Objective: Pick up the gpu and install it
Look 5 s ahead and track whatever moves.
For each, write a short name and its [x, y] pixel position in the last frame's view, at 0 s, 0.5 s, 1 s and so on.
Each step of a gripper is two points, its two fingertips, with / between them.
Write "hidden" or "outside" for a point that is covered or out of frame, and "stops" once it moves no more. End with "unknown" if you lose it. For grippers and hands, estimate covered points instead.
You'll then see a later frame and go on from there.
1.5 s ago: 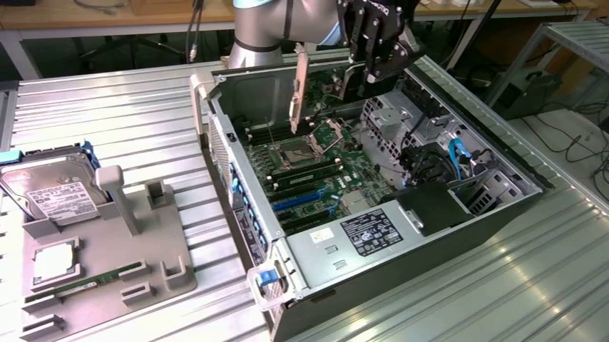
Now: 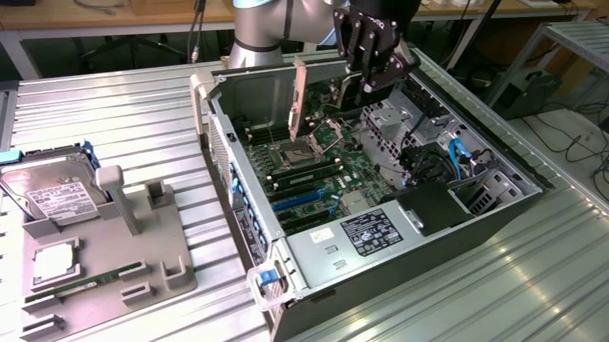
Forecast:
graphics card with metal bracket: [342, 92] [341, 93] [341, 94] [341, 94] [341, 95] [340, 97] [339, 98] [339, 100] [338, 102] stops
gripper: [354, 92]/[361, 100] [353, 93]/[361, 101] [353, 94]/[361, 102] [353, 95]/[360, 102] [352, 95]/[360, 103] [352, 96]/[360, 104] [352, 97]/[360, 105] [351, 100]/[359, 107] [351, 102]/[358, 110] stops

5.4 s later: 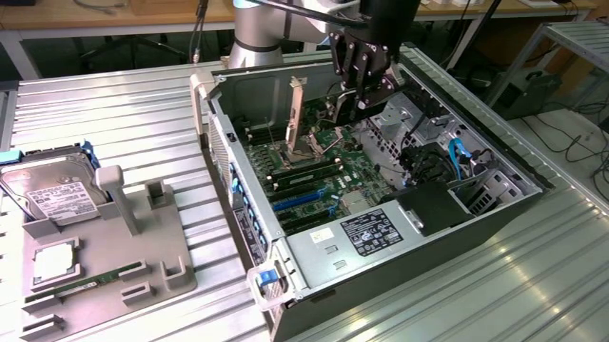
graphics card with metal bracket: [336, 107] [336, 109] [336, 110] [336, 111] [336, 113] [335, 115] [335, 116] [335, 118] [335, 120] [333, 122] [329, 124]
gripper: [349, 107]/[356, 115] [348, 109]/[356, 117] [348, 110]/[355, 118] [348, 111]/[355, 119] [347, 113]/[354, 121] [347, 114]/[354, 122] [347, 116]/[354, 124] [347, 118]/[354, 126] [346, 120]/[353, 128] [345, 122]/[352, 130] [340, 125]/[347, 133]

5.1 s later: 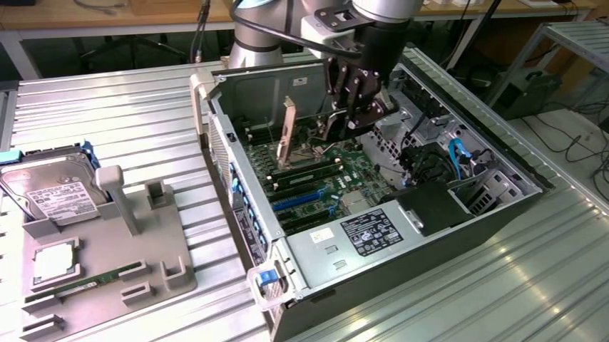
graphics card with metal bracket: [328, 124] [326, 127] [325, 130] [324, 132] [323, 134] [323, 135] [322, 137] [321, 139] stops
gripper: [339, 126]/[346, 134] [336, 129]/[343, 137] [336, 130]/[342, 138] [334, 131]/[340, 139] [333, 132]/[339, 140] [332, 133]/[338, 142] [331, 135]/[337, 144] stops

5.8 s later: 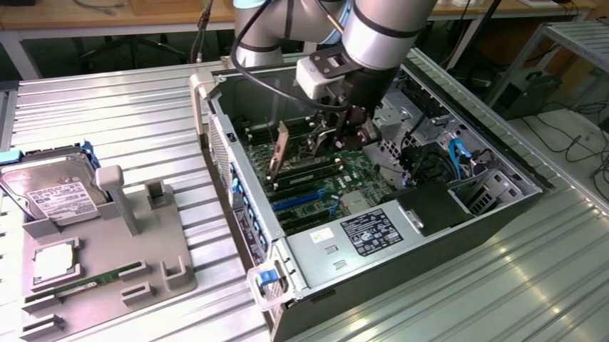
graphics card with metal bracket: [318, 144] [318, 145] [318, 147] [316, 151] [315, 154] [313, 158] [311, 161] [310, 163] [308, 167] [305, 170] [303, 173]
gripper: [328, 141]/[334, 149] [327, 141]/[333, 150] [327, 142]/[333, 151] [325, 147]/[331, 155] [325, 151]/[330, 160] [323, 155]/[328, 163] [325, 160]/[330, 168] [323, 162]/[328, 171] [323, 165]/[327, 174] [320, 169]/[324, 178] [317, 171]/[321, 179]

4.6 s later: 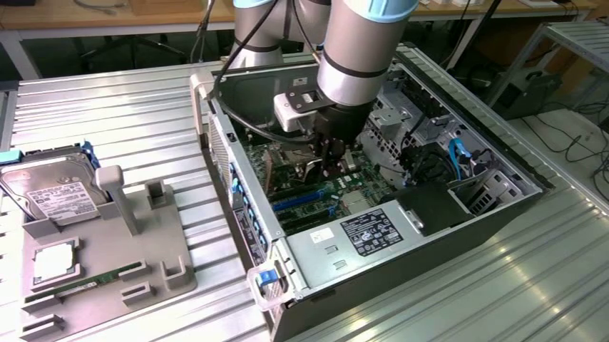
graphics card with metal bracket: [304, 171] [303, 174] [302, 176] [300, 179] [298, 180] [297, 182] [296, 185] stops
gripper: [318, 170]/[322, 178] [317, 171]/[322, 179] [315, 175]/[319, 183] [312, 177]/[317, 185] [311, 179]/[315, 188] [310, 182]/[314, 190] [309, 183]/[313, 192] stops

